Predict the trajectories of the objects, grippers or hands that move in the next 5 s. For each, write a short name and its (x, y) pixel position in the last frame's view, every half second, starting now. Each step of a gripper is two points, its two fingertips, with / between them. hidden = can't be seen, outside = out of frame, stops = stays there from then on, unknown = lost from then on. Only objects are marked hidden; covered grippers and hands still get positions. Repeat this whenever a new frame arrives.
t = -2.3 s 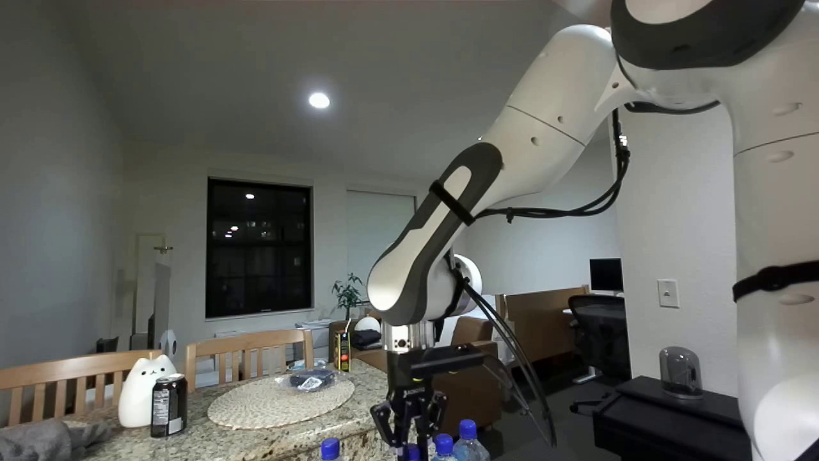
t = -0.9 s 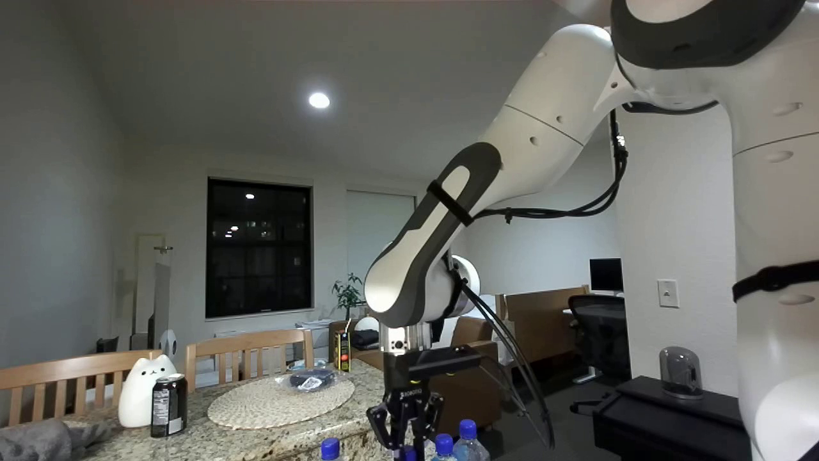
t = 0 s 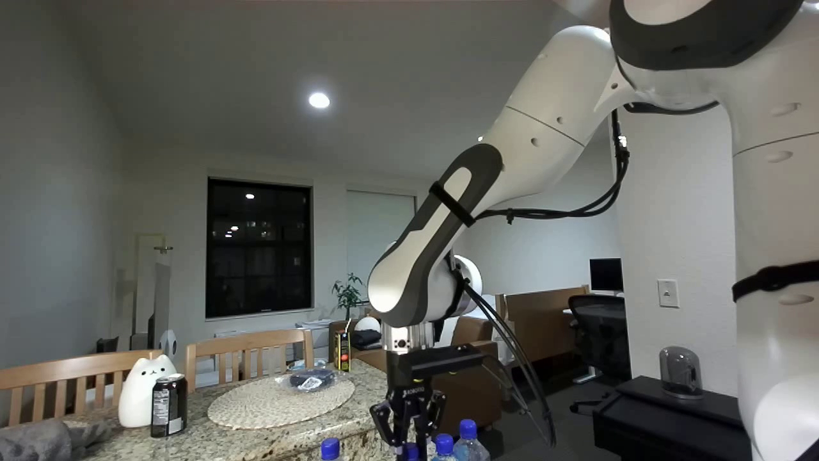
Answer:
gripper: outside outside outside (425, 459)/outside (432, 448)/outside (415, 436)/(373, 453) (378, 416)/(342, 434) (337, 420)/(307, 442) (330, 432)/(304, 457) (336, 445)/outside (332, 455)/outside

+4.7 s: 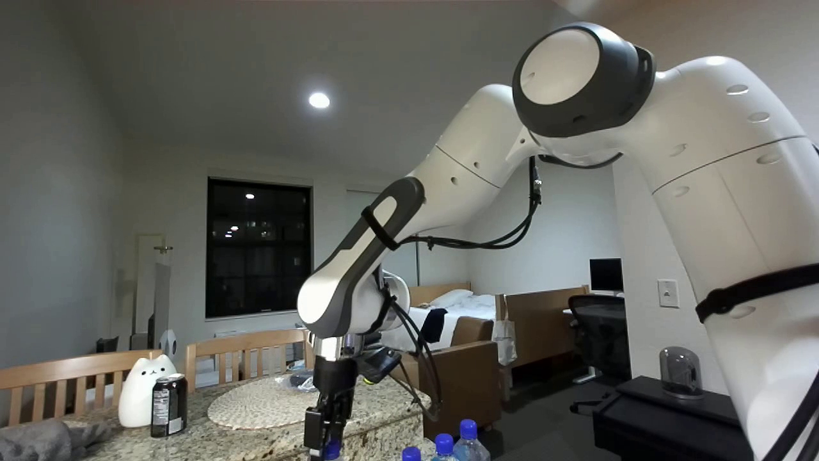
water bottle with blue cap: (330, 452) (332, 452) (331, 451) (329, 449) (328, 447) (323, 449) (327, 452) (348, 455) (353, 456) (358, 457) (362, 459)
gripper: (335, 449)/outside (330, 453)/outside (331, 454)/outside (326, 436)/(317, 446) (325, 436)/(316, 446) (320, 436)/(311, 447) (324, 456)/outside (356, 460)/outside outside outside outside

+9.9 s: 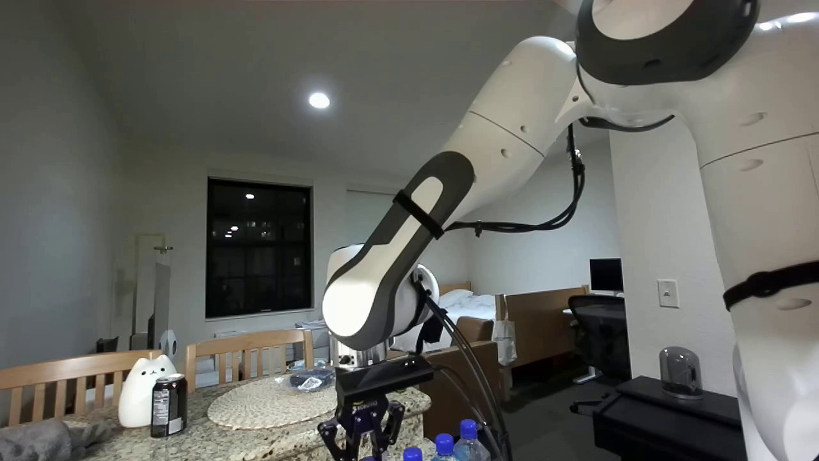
gripper: outside outside outside outside outside outside outside outside (375, 454)/outside (343, 435)/(294, 455) (299, 442)/outside

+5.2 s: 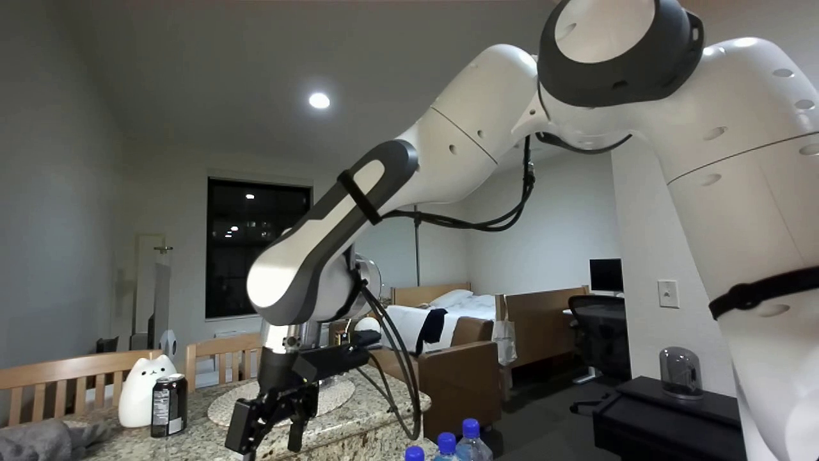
gripper: (292, 450)/outside outside outside outside outside outside outside outside outside stops

